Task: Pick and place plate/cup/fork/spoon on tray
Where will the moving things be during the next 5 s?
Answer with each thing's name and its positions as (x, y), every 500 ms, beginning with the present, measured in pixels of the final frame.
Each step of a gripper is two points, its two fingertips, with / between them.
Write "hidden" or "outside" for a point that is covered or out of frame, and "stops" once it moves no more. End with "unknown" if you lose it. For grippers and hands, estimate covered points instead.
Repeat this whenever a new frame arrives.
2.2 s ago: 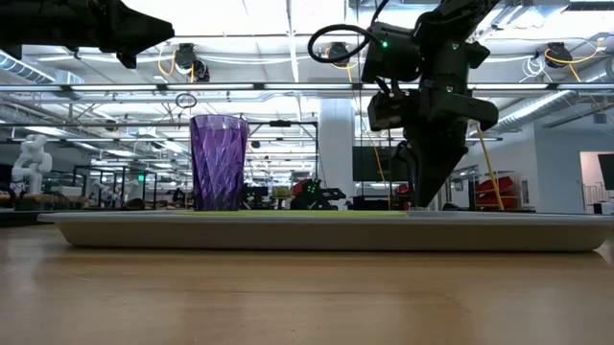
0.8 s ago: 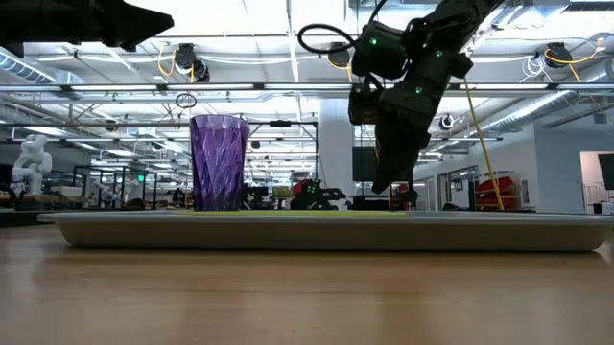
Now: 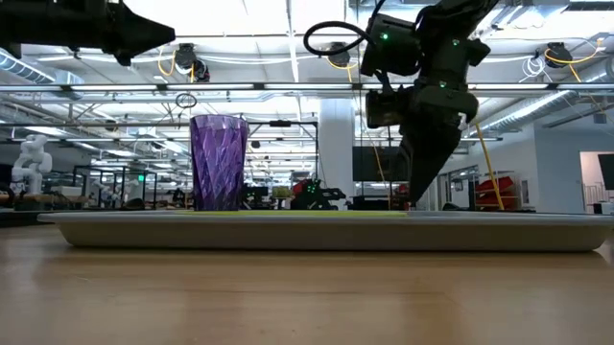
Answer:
robot's right gripper: (410, 202)/(410, 202) (408, 200)/(408, 200) (413, 201)/(413, 201) (419, 214)/(419, 214) (420, 214)/(420, 214) (423, 214)/(423, 214) (428, 215)/(428, 215) (433, 216)/(423, 215) (447, 218)/(420, 214) (451, 219)/(417, 214) (453, 232)/(420, 225)

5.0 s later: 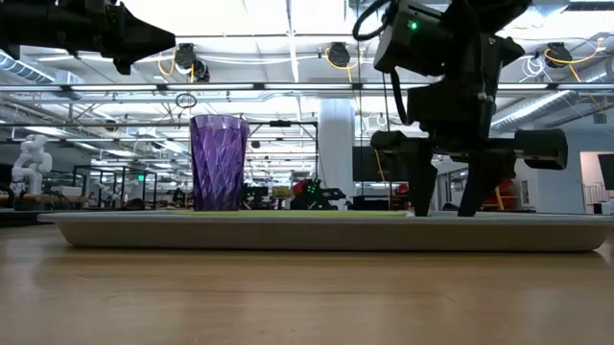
robot's left gripper: (177, 44)/(177, 39) (177, 44)/(177, 39) (177, 44)/(177, 39) (177, 38)/(176, 33) (165, 29)/(163, 23) (161, 34)/(161, 34) (155, 33)/(155, 33) (130, 9)/(130, 9) (131, 4)/(131, 4) outside (119, 11)/(119, 11)
robot's right gripper: (453, 232)/(420, 225) (449, 230)/(416, 222) (436, 172)/(410, 167) (425, 53)/(419, 64) (450, 27)/(450, 28) (473, 41)/(473, 41) (491, 32)/(491, 32) (502, 23)/(502, 23) (498, 44)/(498, 44) (494, 37)/(494, 37) (503, 16)/(503, 16)

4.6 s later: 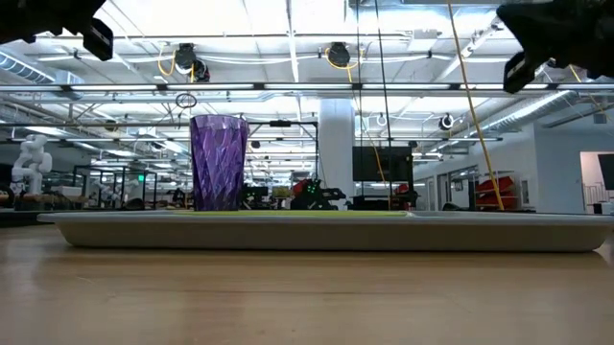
robot's left gripper: outside (119, 11)/(119, 11) (130, 19)/(129, 17) (129, 22)/(129, 22) (130, 18)/(130, 18) (132, 19)/(129, 17) (131, 11)/(128, 9) (134, 23)/(132, 20) stops
robot's right gripper: (500, 19)/(500, 19) (503, 16)/(503, 16) (501, 17)/(501, 17) (482, 70)/(482, 70) (479, 106)/(479, 106) (470, 96)/(470, 96) (457, 92)/(457, 92) (485, 126)/(485, 126) (526, 131)/(526, 131) (566, 168)/(566, 168) (609, 157)/(609, 157)

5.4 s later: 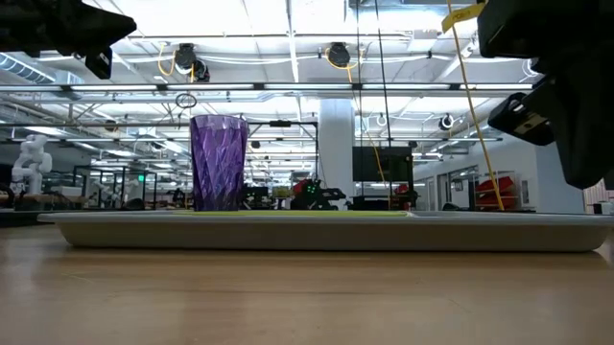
robot's left gripper: (136, 27)/(134, 24) (136, 28)/(134, 25) (136, 29)/(134, 26) (136, 29)/(134, 26) (136, 30)/(134, 27) (134, 36)/(132, 34) (142, 46)/(140, 43) (153, 65)/(152, 62) (158, 72)/(156, 69) (156, 70)/(154, 68) (157, 78)/(155, 76)
robot's right gripper: (584, 181)/(584, 181) (593, 213)/(593, 213) (601, 225)/(601, 225) (605, 226)/(605, 226) (474, 17)/(474, 17) (491, 78)/(491, 78) (497, 104)/(497, 104) (500, 132)/(500, 132) (506, 137)/(506, 137) (500, 138)/(500, 138) (495, 117)/(495, 117)

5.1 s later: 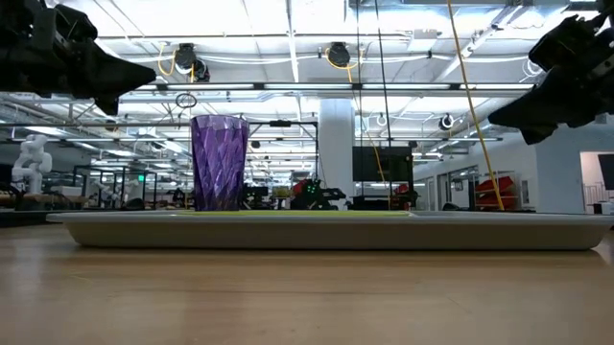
robot's left gripper: (156, 77)/(155, 75) (154, 76)/(153, 74) (154, 81)/(153, 79) (154, 94)/(153, 92) (151, 69)/(150, 67) (143, 64)/(140, 63) (146, 70)/(144, 68) (149, 84)/(148, 82) stops
robot's right gripper: (495, 113)/(495, 113) (508, 76)/(508, 76) (492, 85)/(492, 85) (481, 94)/(481, 94) (479, 94)/(479, 94) (487, 82)/(487, 82) (484, 81)/(484, 81) (472, 100)/(472, 100) stops

